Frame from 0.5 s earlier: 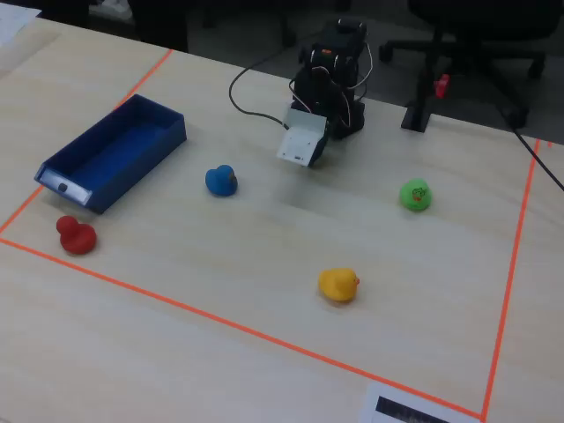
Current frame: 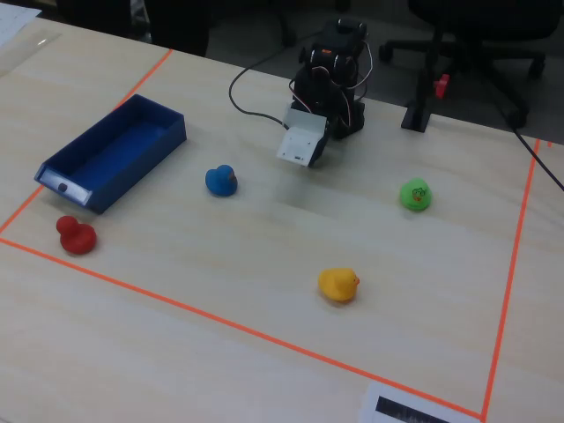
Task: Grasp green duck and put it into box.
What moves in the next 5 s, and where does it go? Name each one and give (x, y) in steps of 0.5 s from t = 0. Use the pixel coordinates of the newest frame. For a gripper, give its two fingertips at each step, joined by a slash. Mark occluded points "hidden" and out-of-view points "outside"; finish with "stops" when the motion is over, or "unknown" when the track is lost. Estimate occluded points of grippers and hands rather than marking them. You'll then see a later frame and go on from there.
gripper: (303, 168)/(303, 168) (303, 168)/(303, 168) (303, 168)/(303, 168) (303, 168)/(303, 168) (303, 168)/(303, 168) (303, 168)/(303, 168) (304, 168)/(304, 168) (345, 180)/(346, 180) (379, 132)/(399, 128) (386, 160)/(418, 153) (404, 186)/(438, 181)

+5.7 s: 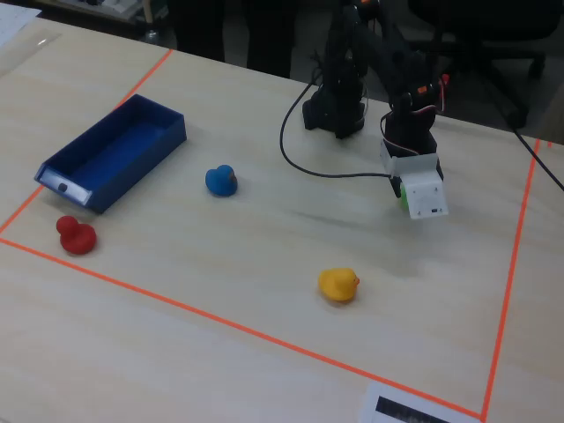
green rubber duck: (415, 195) (408, 196) (348, 176) (207, 125) (95, 91) (99, 122) (106, 131) (114, 140) (122, 149) stops
gripper: (402, 201)/(435, 197) (397, 206)/(425, 204) (387, 191)/(392, 191) (188, 124)/(192, 126) (88, 94)/(88, 97) (93, 123)/(93, 126) (114, 141)/(115, 144) (112, 116)/(112, 126) (255, 131)/(255, 131) (304, 167)/(304, 167) (307, 168)/(307, 168)

